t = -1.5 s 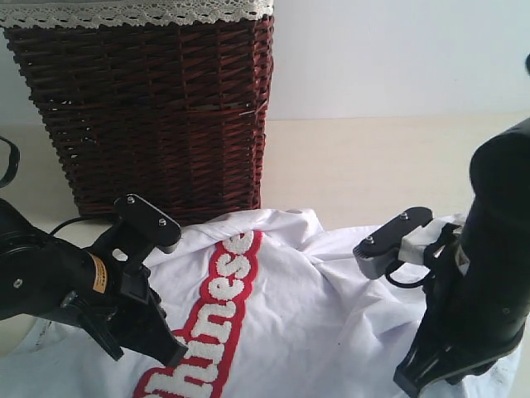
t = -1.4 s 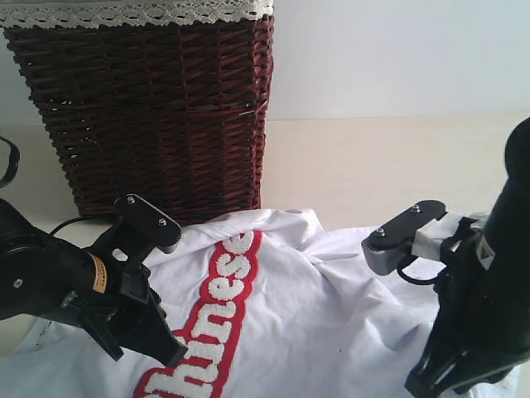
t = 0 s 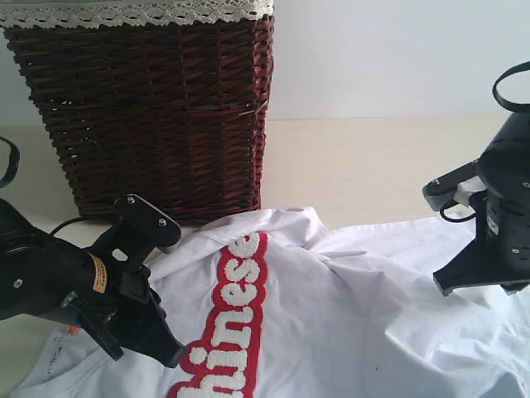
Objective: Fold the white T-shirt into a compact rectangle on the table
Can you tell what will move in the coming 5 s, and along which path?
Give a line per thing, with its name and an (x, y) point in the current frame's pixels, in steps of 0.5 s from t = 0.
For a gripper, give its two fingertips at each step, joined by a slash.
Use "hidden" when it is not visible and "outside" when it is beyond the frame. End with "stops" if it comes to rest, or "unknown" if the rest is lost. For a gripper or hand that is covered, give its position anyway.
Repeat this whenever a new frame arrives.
white T-shirt with red lettering: (293, 315) (301, 312) (310, 309) (312, 310) (314, 311) (315, 313) (315, 313) (315, 313) (315, 313) (312, 312) (310, 310)
robot's left gripper: (162, 323)/(163, 323) (162, 323)/(163, 323) (162, 323)/(163, 323) (170, 321)/(171, 321) (177, 342)/(177, 342) (209, 386)/(210, 386) outside (207, 386)/(207, 386) (161, 336)/(162, 336) (148, 301)/(148, 301) (117, 271)/(117, 271)
robot's right gripper: (503, 290)/(509, 287) (475, 295)/(479, 294) (483, 248)/(488, 247) (502, 262)/(506, 262) outside (484, 210)/(489, 210) (450, 217)/(455, 216) (509, 247)/(517, 245) (484, 267)/(492, 266) (440, 241)/(446, 240) (461, 210)/(468, 209)

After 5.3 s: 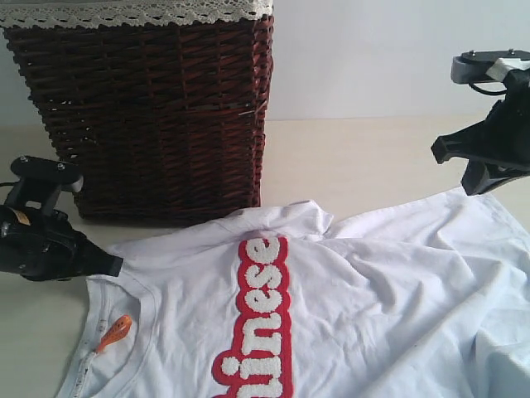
white T-shirt with red lettering: (310, 309) (304, 309) (298, 308) (285, 308) (272, 307) (262, 307) stops
robot's left gripper: (98, 262)/(98, 262) (172, 304)/(172, 304) (168, 312)/(168, 313) (150, 293)/(150, 293) (177, 281)/(178, 281) (168, 264)/(168, 264) stops
robot's right gripper: (464, 189)/(472, 189) (466, 170)/(474, 170) (456, 167)/(464, 167) (444, 169)/(452, 169) (492, 197)/(528, 191) outside outside outside (517, 362)/(517, 362) outside outside

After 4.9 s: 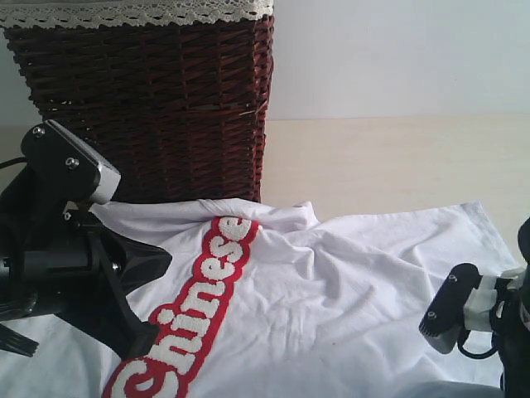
white T-shirt with red lettering: (262, 307) (258, 305) (255, 303) (255, 303) (255, 303) (255, 303) (251, 301) (246, 298) stops
robot's right gripper: outside (490, 337)/(490, 336) (455, 288)/(474, 256) (440, 273)/(464, 246) (435, 380)/(442, 330) outside (453, 375)/(453, 372) (400, 257)/(399, 254) (367, 257)/(368, 208) (411, 280)/(430, 237) (402, 297)/(409, 253)

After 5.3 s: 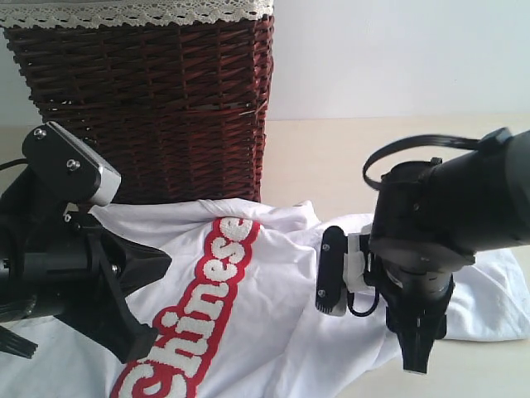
white T-shirt with red lettering: (243, 297) (243, 297) (243, 297) (243, 297) (252, 302) (263, 307) (264, 309) stops
robot's right gripper: (408, 328)/(410, 281) (407, 298)/(409, 253) (399, 267)/(402, 249) (434, 265)/(435, 262) (523, 355)/(523, 352) outside outside outside outside (522, 308)/(528, 298) (514, 314)/(515, 314)

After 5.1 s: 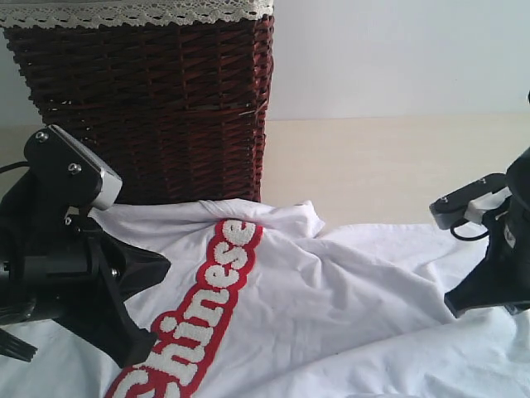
white T-shirt with red lettering: (266, 310) (270, 308) (291, 303) stops
robot's left gripper: (166, 270)/(166, 270) (166, 270)/(166, 270) (167, 270)/(167, 270) (174, 297)/(174, 297) (175, 311)/(175, 312) (113, 235)/(80, 328) (110, 253)/(83, 346) (93, 269)/(62, 353) (99, 278)/(64, 355) (103, 281)/(68, 354) (99, 280)/(59, 352)
robot's right gripper: (507, 309)/(507, 309) (487, 287)/(488, 287) (469, 227)/(469, 227) (449, 197)/(459, 195) (430, 222)/(442, 219) (405, 221)/(416, 219) (403, 218)/(415, 216) (403, 215)/(414, 213) (401, 212)/(412, 210) stops

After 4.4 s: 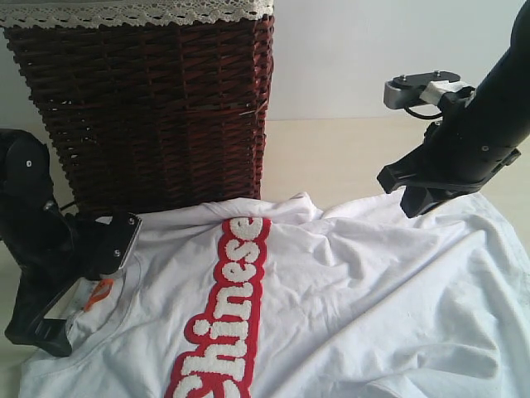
robot's right gripper: (401, 211)/(412, 208) (401, 211)/(412, 208) (402, 214)/(413, 211) (384, 218)/(425, 206) (383, 233)/(426, 209) (477, 279)/(477, 211) outside/(519, 246) outside/(523, 252) outside/(519, 261) outside/(515, 258) outside/(514, 257)

